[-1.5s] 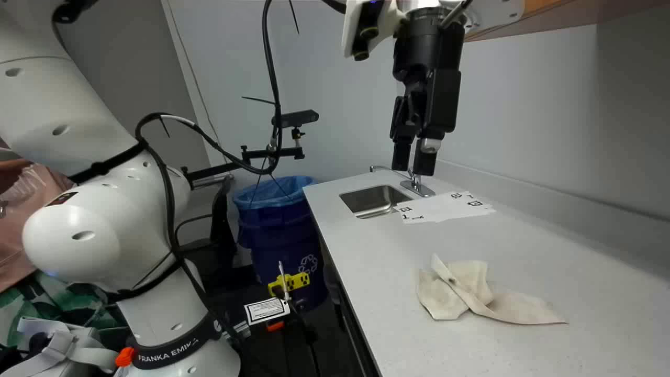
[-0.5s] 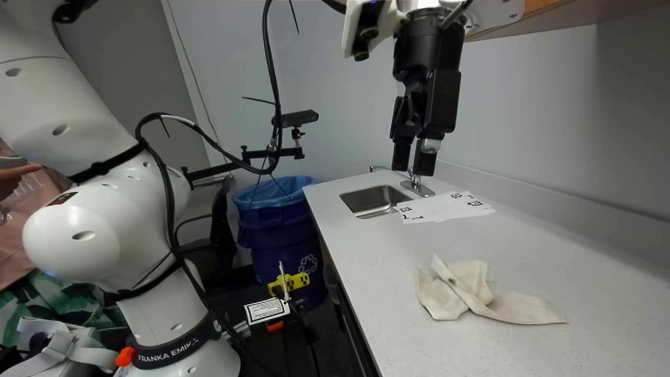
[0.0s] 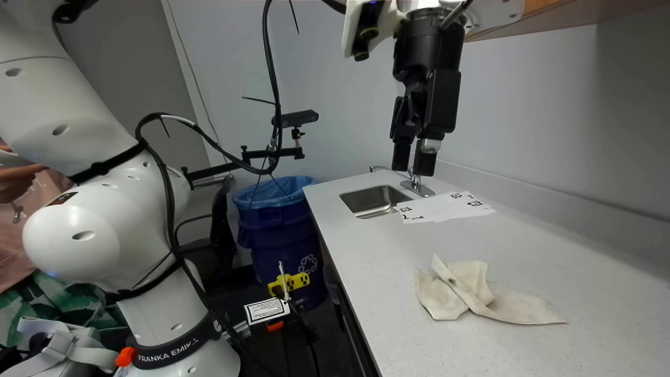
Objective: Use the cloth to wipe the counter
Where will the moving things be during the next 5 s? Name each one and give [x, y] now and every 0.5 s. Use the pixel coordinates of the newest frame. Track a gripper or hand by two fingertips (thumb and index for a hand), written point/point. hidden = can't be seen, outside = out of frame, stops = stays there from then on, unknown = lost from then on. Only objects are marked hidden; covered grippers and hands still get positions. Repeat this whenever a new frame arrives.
operator's hand: [31, 160]/[49, 167] [37, 163]/[56, 170] [42, 165]/[62, 174] [46, 176]/[67, 185] [50, 192]/[70, 201] [54, 208]/[73, 217] [61, 220]/[80, 229] [48, 200]/[66, 206] outside [96, 266]/[115, 276] [92, 268]/[111, 280]
gripper: [424, 174]/[402, 172] [424, 176]/[402, 173] [424, 177]/[402, 174] [424, 177]/[402, 174] [410, 197]/[390, 190] [407, 237]/[385, 223] [433, 244]/[405, 233] [441, 248]/[411, 236] [443, 254]/[413, 241] [467, 269]/[435, 255] [493, 286]/[458, 270]

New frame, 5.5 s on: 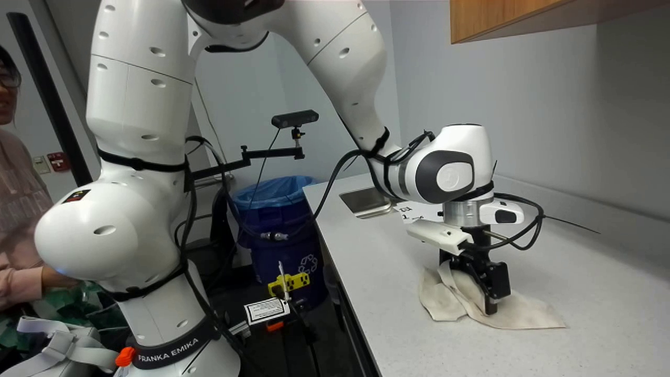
off-white cloth: [479, 299] [474, 291] [448, 266] [429, 243] [442, 228] [471, 226] [479, 233] [483, 239] [468, 243] [462, 245] [457, 248]
gripper: [491, 312]/[457, 292] [477, 299]/[460, 290] [446, 268]/[441, 267] [428, 243]/[423, 243] [434, 227]/[430, 227] [480, 224]/[476, 224] [485, 240]/[481, 239] [484, 241]/[480, 240] [467, 246]/[463, 245] [436, 256]/[432, 255] [424, 263]/[420, 262]

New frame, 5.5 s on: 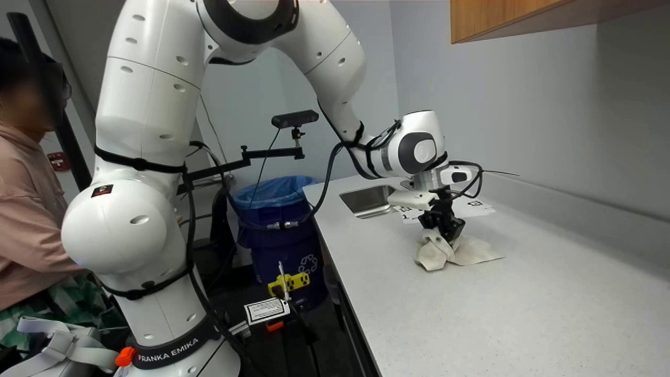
off-white cloth: [451, 250] [464, 247] [477, 244] [483, 243] [456, 254] [430, 270] [423, 273] [448, 245] [468, 235] [482, 238] [495, 241]
gripper: [447, 253]/[443, 252] [479, 230]/[475, 230] [487, 243]/[484, 242] [484, 246]/[480, 245] [455, 259]/[451, 258] [424, 277]/[420, 275] [416, 280]/[413, 279] [445, 247]/[441, 246] [471, 220]/[468, 219] [493, 230]/[489, 229] [497, 245]/[493, 244]

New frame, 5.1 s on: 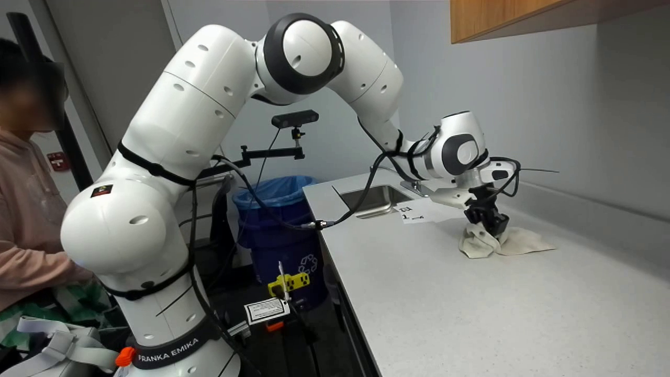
off-white cloth: [498, 242] [470, 254] [450, 262] [445, 266] [464, 229] [485, 221] [496, 235] [491, 249] [476, 260] [461, 271] [455, 279]
gripper: [496, 246]/[492, 244] [472, 254]/[468, 253] [441, 273]/[437, 271] [435, 276]/[431, 274] [461, 232]/[456, 230] [479, 217]/[475, 216] [495, 245]/[491, 243] [497, 247]/[493, 245] [478, 257]/[474, 255] [456, 272]/[453, 270] [451, 283]/[448, 280]

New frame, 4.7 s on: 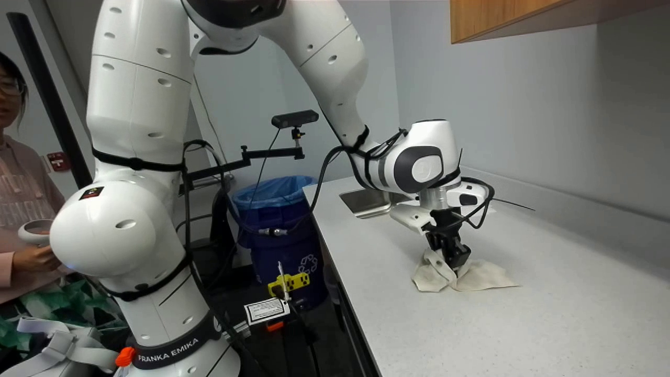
off-white cloth: [456, 274] [463, 270] [486, 240] [505, 221] [508, 235] [498, 246] [480, 254] [460, 266] [443, 278] stops
operator's hand: [45, 239]/[63, 250] outside outside outside outside outside outside [47, 224]/[65, 231] [43, 211]/[64, 215] [44, 203]/[65, 205] [48, 197]/[70, 197]
gripper: [453, 278]/[449, 275] [455, 278]/[451, 276] [479, 238]/[475, 236] [501, 219]/[497, 217] [503, 236]/[500, 234] [493, 251]/[490, 249] [479, 256]/[475, 254] [451, 274]/[447, 273] [431, 285]/[427, 283] [429, 283]/[426, 280] [441, 271]/[427, 263]

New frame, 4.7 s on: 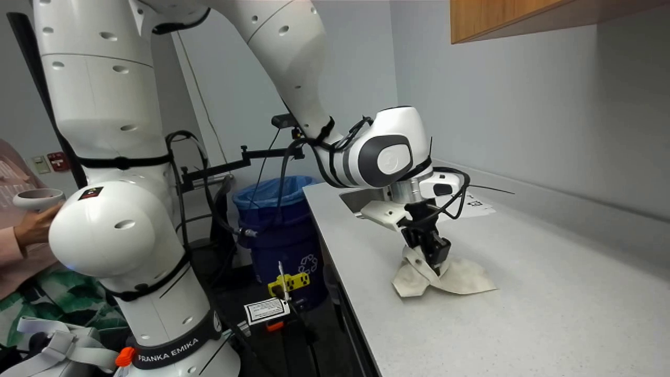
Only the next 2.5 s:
operator's hand: [48, 201]/[66, 203] [48, 194]/[73, 192] [15, 168]/[36, 170] outside outside outside
gripper: [435, 275]/[429, 272] [446, 267]/[425, 257] [444, 256]/[418, 244] [425, 245]/[398, 233] [426, 223]/[398, 213] [428, 218]/[400, 209]

